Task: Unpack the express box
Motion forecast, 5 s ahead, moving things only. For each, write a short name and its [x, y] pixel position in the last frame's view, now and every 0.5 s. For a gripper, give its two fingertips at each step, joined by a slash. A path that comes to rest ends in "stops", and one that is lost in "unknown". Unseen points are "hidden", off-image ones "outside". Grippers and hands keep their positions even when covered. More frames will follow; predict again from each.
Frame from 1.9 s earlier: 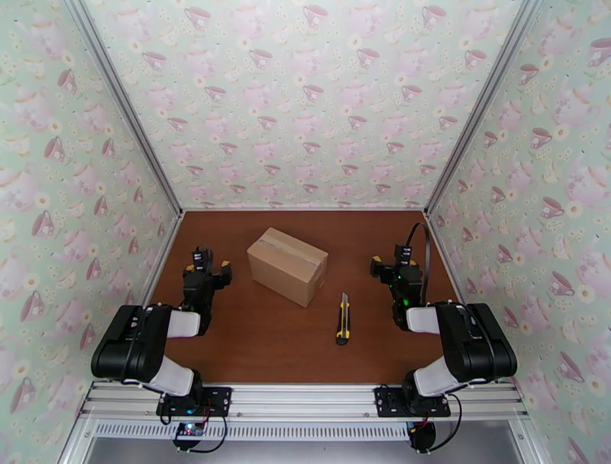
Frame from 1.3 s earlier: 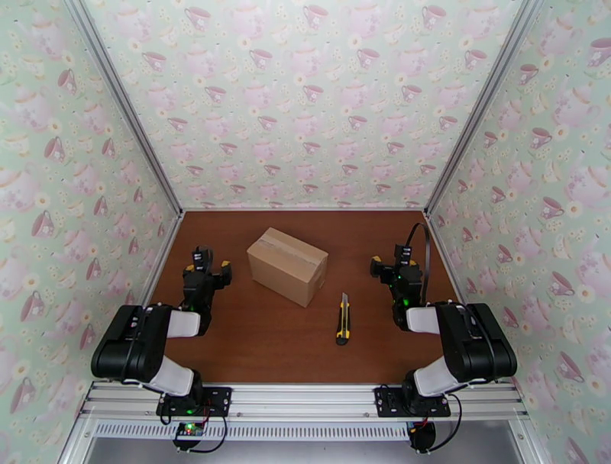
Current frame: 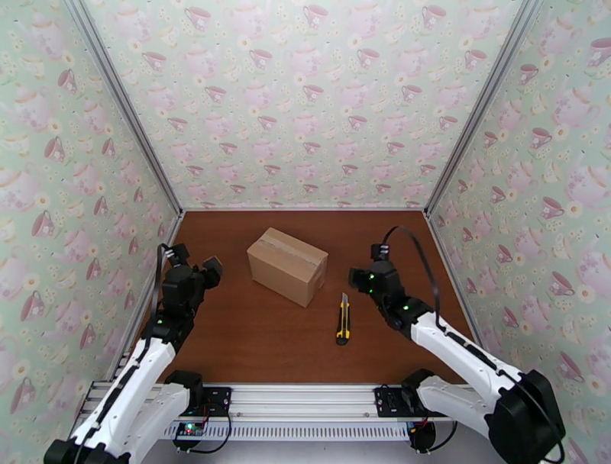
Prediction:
yellow and black utility knife: [343, 320] [343, 320] [343, 320] [343, 320] [343, 320] [343, 320] [345, 305] [343, 274] [329, 265] [324, 263] [319, 260]
left gripper: [204, 263]/[217, 258] [223, 270]/[229, 277] [238, 267]/[243, 276] [240, 266]/[244, 275] [240, 265]/[244, 274] [237, 265]/[242, 275] [241, 262]/[245, 272] [266, 257]/[269, 268] [302, 255]/[304, 267] [314, 246]/[316, 260] [317, 247]/[319, 259]
right gripper: [351, 273]/[387, 276] [335, 307]/[368, 309] [330, 328]/[360, 328] [329, 330]/[357, 330] [332, 331]/[354, 331] [336, 331]/[351, 331] [340, 317]/[351, 317] [340, 288]/[352, 286] [329, 280]/[340, 276] [323, 278]/[334, 273] [319, 275]/[329, 270]

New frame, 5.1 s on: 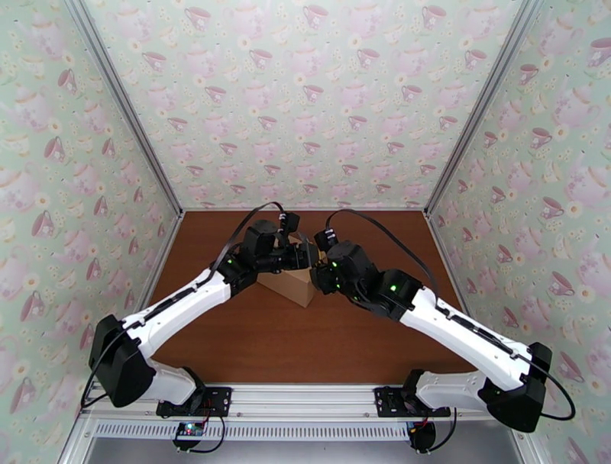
yellow and black utility knife: [318, 260] [317, 259] [316, 259] [313, 255] [309, 251] [306, 252] [306, 252] [307, 252] [307, 252] [310, 252] [323, 248]
left gripper: [317, 247]/[319, 260] [317, 246]/[318, 257] [316, 246]/[317, 256] [311, 239]/[315, 247] [306, 234]/[311, 242] [304, 236]/[308, 243] [304, 236]/[308, 243] [305, 236]/[309, 243] [304, 236]/[309, 244] [302, 233]/[308, 242] [286, 229]/[293, 238]
right gripper: [318, 274]/[328, 269] [317, 274]/[327, 269] [315, 274]/[328, 268] [308, 276]/[338, 264] [307, 274]/[339, 264] [305, 273]/[336, 263] [305, 266]/[331, 259] [309, 266]/[326, 259] [312, 267]/[322, 260] [313, 267]/[323, 261] [322, 263]/[333, 259]

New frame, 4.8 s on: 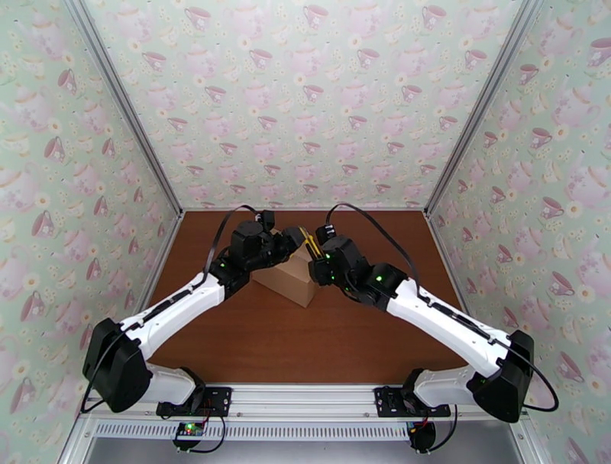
taped cardboard box: [287, 266] [287, 266] [287, 266] [287, 266] [287, 269] [292, 278] stops
yellow and black utility knife: [314, 251] [336, 245] [349, 237] [342, 238] [338, 249] [342, 262] [354, 267] [362, 274] [355, 296] [352, 305] [349, 308]
left gripper: [300, 228]/[306, 238] [265, 230]/[272, 238] [234, 233]/[240, 240] [236, 232]/[242, 239] [249, 236]/[254, 243] [260, 237]/[265, 245] [249, 232]/[254, 241] [238, 236]/[243, 245] [249, 272]/[254, 282] [264, 282]/[268, 293] [271, 283]/[274, 293]
right gripper: [315, 266]/[326, 262] [334, 257]/[344, 254] [345, 248]/[355, 246] [338, 248]/[348, 247] [334, 261]/[343, 259] [339, 275]/[348, 272] [350, 281]/[361, 278] [360, 290]/[371, 286] [355, 313]/[367, 308] [353, 323]/[364, 318] [350, 326]/[361, 320]

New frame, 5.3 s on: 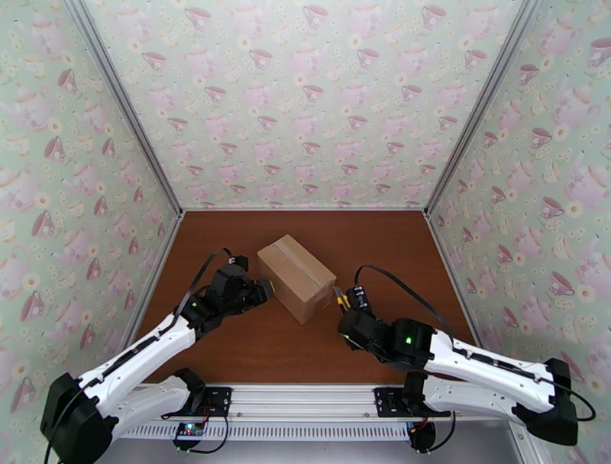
left gripper: [271, 282]/[275, 292] [271, 282]/[275, 292] [271, 282]/[275, 292] [272, 282]/[276, 292] [272, 282]/[276, 292] [272, 282]/[276, 292] [272, 282]/[276, 292] [272, 282]/[276, 292] [272, 285]/[276, 295] [277, 292]/[281, 302] [283, 300]/[286, 309]
right gripper: [347, 327]/[358, 321] [345, 327]/[356, 321] [344, 326]/[355, 320] [343, 325]/[354, 319] [342, 323]/[353, 318] [341, 323]/[352, 317] [339, 322]/[351, 317] [337, 321]/[348, 315] stops

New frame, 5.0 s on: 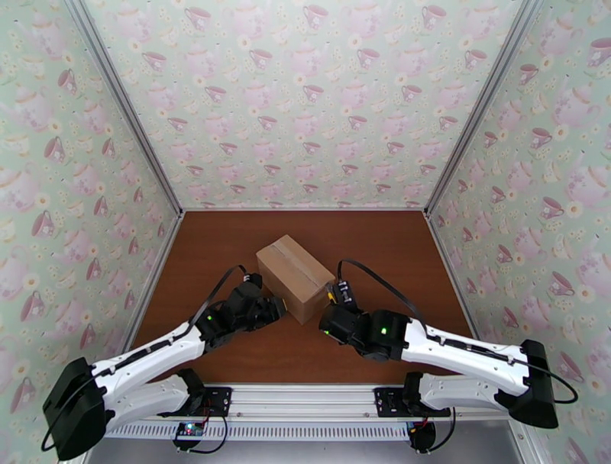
left gripper: [283, 300]/[286, 309] [273, 287]/[277, 298] [263, 266]/[267, 277] [261, 225]/[263, 233] [280, 229]/[280, 238] [284, 229]/[284, 238] [269, 208]/[270, 216] [261, 242]/[262, 252] [277, 293]/[278, 303] [290, 299]/[291, 308] [294, 298]/[295, 307]

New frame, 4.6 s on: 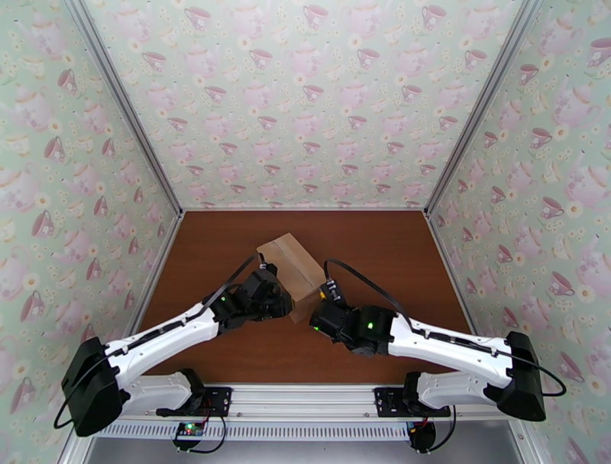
taped cardboard box: [293, 277] [295, 276] [298, 275] [301, 273] [310, 270] [318, 267] [320, 267] [320, 267] [319, 265] [318, 262] [317, 259]
yellow and black utility knife: [327, 300] [326, 299] [325, 298] [324, 298] [323, 298] [321, 298] [321, 298] [321, 299] [325, 300] [333, 303] [343, 304]
left gripper: [292, 299]/[293, 307] [295, 298]/[295, 306] [297, 297]/[298, 305] [300, 295]/[301, 303] [304, 288]/[305, 297] [309, 282]/[310, 290] [305, 261]/[307, 271] [312, 244]/[313, 254] [316, 239]/[317, 249] [313, 237]/[314, 246] [312, 235]/[313, 244]
right gripper: [327, 317]/[339, 311] [326, 316]/[338, 311] [325, 316]/[336, 310] [323, 315]/[335, 309] [322, 315]/[334, 309] [321, 315]/[333, 309] [321, 316]/[333, 310] [322, 316]/[333, 310] [326, 318]/[338, 312] [334, 320]/[345, 315] [344, 321]/[355, 315]

